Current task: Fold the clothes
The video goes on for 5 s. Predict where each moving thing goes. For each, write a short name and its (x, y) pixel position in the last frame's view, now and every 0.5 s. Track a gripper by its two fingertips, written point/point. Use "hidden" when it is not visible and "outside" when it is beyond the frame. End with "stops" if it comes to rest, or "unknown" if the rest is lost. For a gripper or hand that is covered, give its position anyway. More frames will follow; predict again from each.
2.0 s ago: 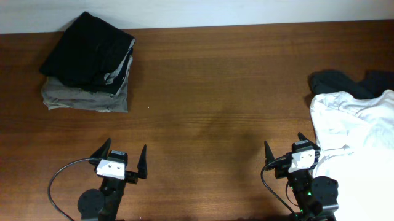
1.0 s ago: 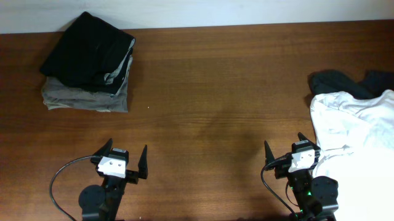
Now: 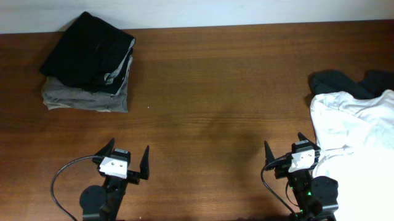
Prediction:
white T-shirt: (358, 155) (358, 155) (358, 155) (358, 155) (358, 155) (358, 155) (358, 155) (358, 153) (356, 146) (313, 152) (283, 149)
robot's left gripper: (115, 140)/(147, 147) (115, 139)/(147, 147) (97, 125)/(135, 132) (114, 91)/(145, 97) (136, 100)/(163, 109) (136, 99)/(163, 108) (136, 100)/(163, 109) (137, 101)/(163, 110) (139, 101)/(165, 110) (139, 100)/(165, 109) (175, 102)/(196, 118)
robot's right gripper: (266, 142)/(298, 134) (266, 142)/(298, 134) (265, 137)/(297, 125) (252, 108)/(279, 106) (337, 103)/(356, 126) (354, 114)/(363, 130) (355, 108)/(367, 127) (360, 121)/(362, 124) (311, 61)/(311, 61) (192, 82)/(193, 82) (239, 74)/(251, 75)

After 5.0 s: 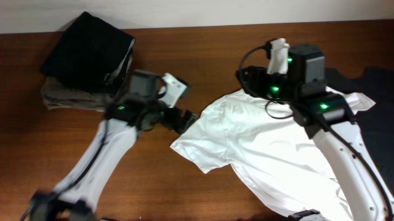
white T-shirt: (283, 149) (283, 149) (283, 149) (274, 147) (250, 142) (225, 136) (220, 135) (219, 133) (213, 118) (204, 100) (204, 100)
robot's left gripper: (175, 102)/(196, 118) (199, 110)/(212, 119) (197, 122)/(205, 128) (202, 105)/(202, 105) (144, 92)/(144, 92) (109, 85)/(122, 86) (189, 71)/(199, 79) (202, 75)/(202, 75) (139, 28)/(145, 29) (117, 32)/(145, 40) (52, 81)/(84, 78)
robot's right gripper: (239, 74)/(251, 75) (249, 86)/(262, 87) (250, 89)/(263, 90) (280, 82)/(292, 86) (311, 84)/(324, 92) (300, 98)/(312, 107) (283, 100)/(293, 107) (284, 99)/(294, 106) (290, 105)/(304, 112) (285, 124)/(299, 132) (270, 141)/(284, 149)

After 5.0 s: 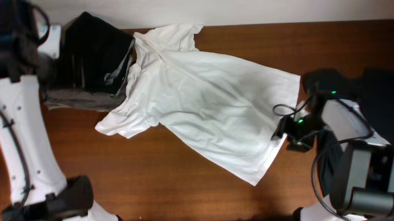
white T-shirt: (204, 100) (207, 101) (208, 104) (209, 108) (207, 113) (203, 120) (199, 125) (200, 125) (203, 124) (219, 121) (215, 121)
robot's left gripper: (52, 81)/(84, 78) (105, 133)/(126, 127) (128, 137)/(129, 137) (129, 165)/(140, 160) (117, 133)/(129, 129) (114, 162)/(114, 162) (101, 134)/(113, 129) (118, 121)/(131, 118) (119, 121)/(132, 117) (129, 118)/(140, 117) (128, 120)/(129, 120)
robot's right gripper: (270, 141)/(284, 149) (278, 156)/(278, 156) (289, 151)/(289, 152) (300, 153)/(302, 155) (300, 153)/(302, 154) (303, 154)/(305, 155) (301, 126)/(311, 132) (306, 109)/(307, 109) (311, 110)/(311, 110) (315, 91)/(317, 93) (289, 94)/(294, 97)

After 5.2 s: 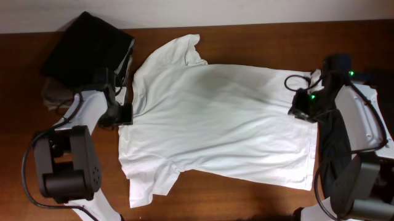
white T-shirt: (212, 121) (212, 121) (212, 121) (212, 121) (212, 121) (212, 121) (212, 121) (213, 117) (213, 113) (215, 105) (217, 98)
robot's left gripper: (119, 123)/(132, 122) (116, 136)/(135, 132) (129, 186)/(145, 179) (135, 185)/(141, 182) (132, 167)/(132, 167) (131, 164)/(131, 164) (132, 164)/(132, 164) (132, 164)/(132, 164) (135, 154)/(135, 154) (134, 120)/(134, 120) (134, 98)/(134, 98)
robot's right gripper: (289, 113)/(295, 116) (291, 125)/(299, 130) (290, 120)/(300, 126) (293, 122)/(303, 128) (302, 147)/(312, 156) (290, 178)/(299, 188) (296, 171)/(302, 177) (290, 181)/(292, 184) (301, 164)/(301, 164) (300, 128)/(300, 128) (301, 113)/(301, 113)

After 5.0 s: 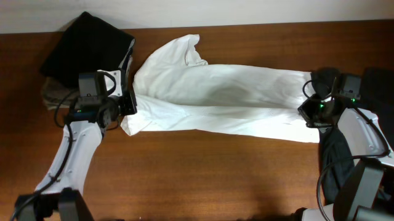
white T-shirt: (217, 98) (217, 98) (214, 99) (210, 101) (209, 101) (208, 101) (208, 103) (210, 104) (213, 107) (216, 109) (217, 109)
robot's left gripper: (134, 98)/(134, 98) (123, 126)/(139, 122) (131, 129)/(131, 129) (113, 125)/(113, 125) (109, 125)/(109, 125) (109, 125)/(109, 125) (109, 125)/(109, 125) (109, 125)/(109, 125) (105, 123)/(110, 122) (151, 124)/(164, 127) (170, 138)/(170, 138)
robot's right gripper: (301, 113)/(301, 113) (298, 128)/(310, 140) (299, 134)/(313, 147) (290, 147)/(305, 158) (291, 143)/(303, 152) (284, 141)/(288, 143) (283, 141)/(288, 143) (305, 148)/(305, 148) (311, 148)/(314, 149) (308, 133)/(320, 139) (304, 125)/(317, 132)

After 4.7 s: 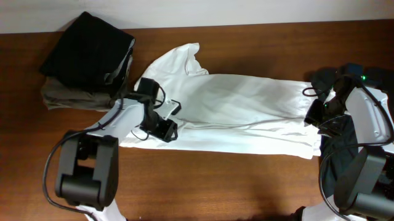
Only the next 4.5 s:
robot's left gripper: (165, 133)/(177, 138) (168, 112)/(168, 112) (161, 107)/(177, 120) (140, 111)/(149, 115) (135, 114)/(147, 120) (147, 117)/(147, 117) (142, 90)/(158, 93) (176, 102)/(176, 102) (176, 73)/(178, 74) (176, 89)/(176, 89)
robot's right gripper: (305, 125)/(317, 132) (304, 124)/(317, 131) (303, 123)/(317, 131) (303, 122)/(318, 130) (303, 122)/(318, 131) (303, 122)/(318, 131) (302, 121)/(319, 131) (302, 121)/(319, 131) (302, 119)/(319, 129) (302, 117)/(320, 128)

